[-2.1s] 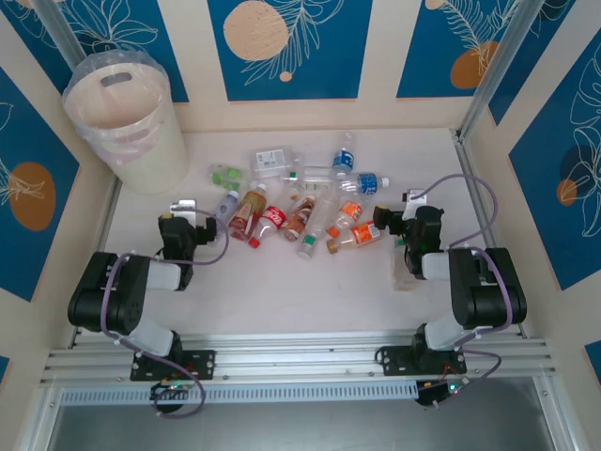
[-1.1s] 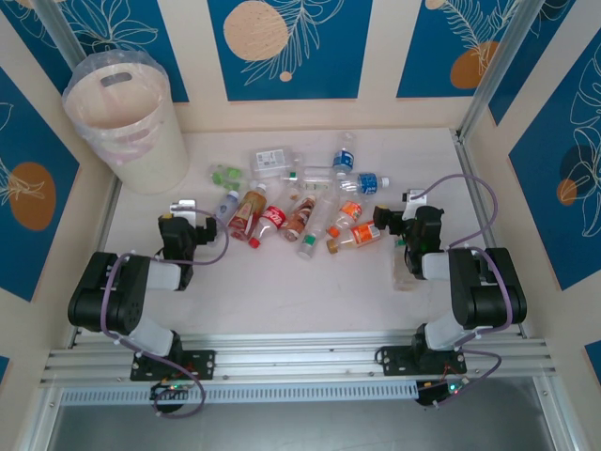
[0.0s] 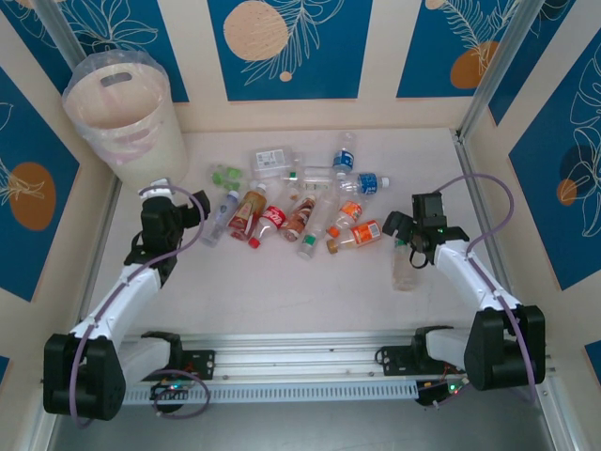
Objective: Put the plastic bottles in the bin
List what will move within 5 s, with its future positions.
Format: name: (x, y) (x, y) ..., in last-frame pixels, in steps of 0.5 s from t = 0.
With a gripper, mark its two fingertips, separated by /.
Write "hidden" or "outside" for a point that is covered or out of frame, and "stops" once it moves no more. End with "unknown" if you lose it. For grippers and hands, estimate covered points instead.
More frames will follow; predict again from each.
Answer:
clear square bottle with green neck: (403, 264) (403, 264) (403, 264) (397, 244) (362, 206) (306, 195) (288, 197) (270, 194) (236, 175) (169, 112) (133, 88)
robot's left gripper: (166, 205)/(198, 194) (166, 206)/(197, 195) (167, 207)/(198, 195) (180, 210)/(207, 197) (241, 199)/(262, 194) (277, 178)/(295, 177) (276, 176)/(289, 176) (274, 171)/(284, 171) (225, 147)/(238, 145) (133, 78)/(149, 72) (91, 55)/(106, 47)
robot's right gripper: (394, 225)/(425, 239) (393, 245)/(424, 260) (384, 266)/(414, 281) (395, 263)/(412, 273) (352, 220)/(369, 224) (294, 219)/(308, 214) (279, 226)/(293, 220) (280, 224)/(301, 212) (330, 203)/(362, 206) (345, 206)/(377, 214) (347, 205)/(379, 213)

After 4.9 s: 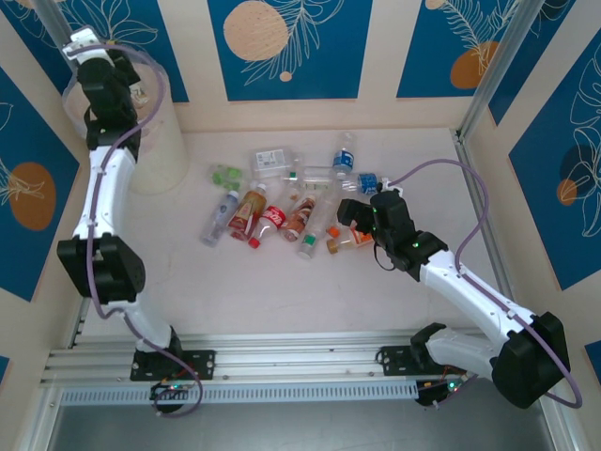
orange-label bottle with gold cap: (359, 236) (359, 236) (359, 236) (359, 236) (359, 236) (357, 236) (358, 235) (356, 229) (344, 220) (333, 215) (329, 211)
robot's left gripper: (92, 53)/(108, 46) (100, 85)/(111, 76) (113, 108)/(129, 91) (114, 108)/(140, 85) (143, 103)/(174, 87) (212, 134)/(236, 130) (234, 151)/(259, 156) (263, 171)/(284, 182) (301, 191)/(317, 204) (328, 210)/(343, 226) (329, 211)/(339, 222)
robot's right gripper: (347, 205)/(379, 213) (349, 206)/(381, 215) (345, 206)/(377, 215) (356, 212)/(387, 222) (367, 224)/(391, 246) (362, 218)/(379, 243) (361, 215)/(373, 236) (364, 216)/(374, 231) (342, 196)/(355, 206) (326, 189)/(338, 197) (323, 186)/(337, 198)

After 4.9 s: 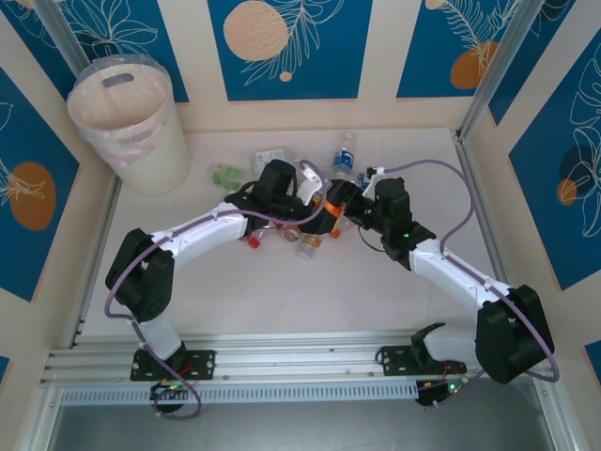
orange-label bottle with gold cap: (330, 212) (320, 205) (276, 178) (208, 115) (149, 61) (122, 62) (105, 68) hidden hidden hidden hidden
robot's left gripper: (329, 212)/(339, 222) (320, 205)/(332, 214) (275, 183)/(292, 188) (194, 113)/(215, 113) (139, 58)/(163, 57) (118, 65)/(140, 61) (101, 80)/(120, 73) (97, 94)/(120, 83) (102, 93)/(129, 81) (136, 79)/(169, 66) (188, 100)/(219, 90)
robot's right gripper: (324, 186)/(337, 197) (326, 185)/(345, 201) (342, 186)/(364, 199) (347, 191)/(370, 204) (347, 191)/(369, 205) (345, 188)/(368, 202) (342, 193)/(366, 208) (337, 191)/(362, 205) (336, 193)/(362, 206) (347, 194)/(373, 211) (349, 196)/(371, 211)

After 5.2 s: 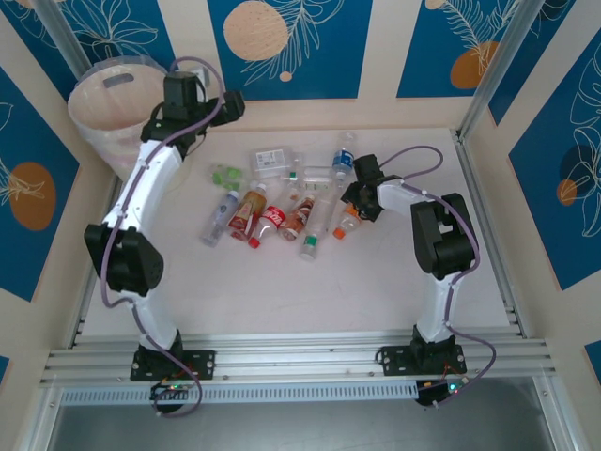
orange-label bottle with orange cap: (353, 214) (358, 217) (347, 211) (341, 210) (325, 203) (305, 195) (270, 172) (199, 126) (115, 80) (90, 77) hidden
robot's left gripper: (207, 110)/(238, 101) (268, 156)/(294, 157) (330, 209)/(344, 217) (336, 216)/(348, 226) (336, 214)/(346, 221) (329, 209)/(339, 216) (274, 180)/(287, 183) (207, 130)/(225, 132) (118, 92)/(139, 89) (89, 89)/(107, 81) (84, 115)/(103, 106)
robot's right gripper: (350, 199)/(367, 211) (355, 199)/(370, 209) (342, 190)/(355, 200) (330, 190)/(342, 200) (329, 188)/(346, 201) (345, 183)/(369, 200) (362, 185)/(386, 204) (355, 189)/(384, 205) (350, 183)/(380, 195) stops

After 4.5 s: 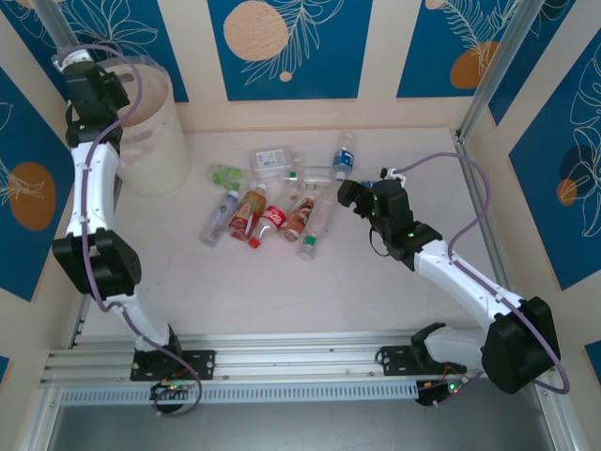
bluish clear bottle with white cap: (219, 219) (219, 219) (219, 219) (219, 219) (219, 219) (219, 219) (218, 219) (217, 217) (222, 194) (216, 145) (175, 97)
robot's left gripper: (89, 89)/(107, 81) (84, 115)/(103, 106) (72, 121)/(101, 107) (108, 113)/(144, 101) (171, 140)/(207, 136) (199, 183)/(230, 183) (211, 211)/(233, 212) (214, 219)/(231, 221) (223, 197)/(234, 198) (224, 143)/(234, 145) (175, 93)/(190, 93)
robot's right gripper: (348, 185)/(378, 197) (348, 185)/(377, 198) (348, 187)/(378, 200) (354, 186)/(383, 201) (359, 187)/(387, 202) (359, 190)/(387, 204) (361, 191)/(391, 203) (360, 193)/(390, 205) (356, 192)/(385, 203) (349, 190)/(378, 199) (344, 189)/(373, 195)

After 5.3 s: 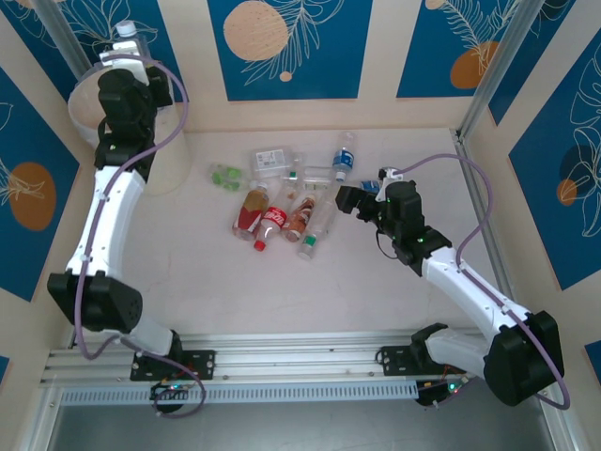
bluish clear bottle with white cap: (138, 66) (115, 66) hidden hidden hidden hidden hidden hidden hidden hidden hidden
white bin with plastic liner: (131, 125) (131, 125) (131, 125) (133, 127) (139, 134) stops
robot's left gripper: (136, 68)/(152, 65) (108, 69)/(123, 65) (119, 101)/(132, 98) (129, 112)/(144, 109) (134, 118)/(157, 113) (128, 111)/(163, 102) (149, 103)/(181, 95) (173, 139)/(198, 131) (167, 156)/(194, 148) (170, 159)/(196, 150) (192, 159)/(214, 154)
robot's right gripper: (342, 190)/(371, 196) (336, 187)/(365, 192) (325, 191)/(355, 194) (320, 192)/(351, 193) (319, 193)/(350, 194) (320, 193)/(352, 194) (350, 194)/(380, 205) (369, 190)/(390, 212) (371, 173)/(383, 198) (373, 184)/(380, 200) (377, 184)/(387, 198)

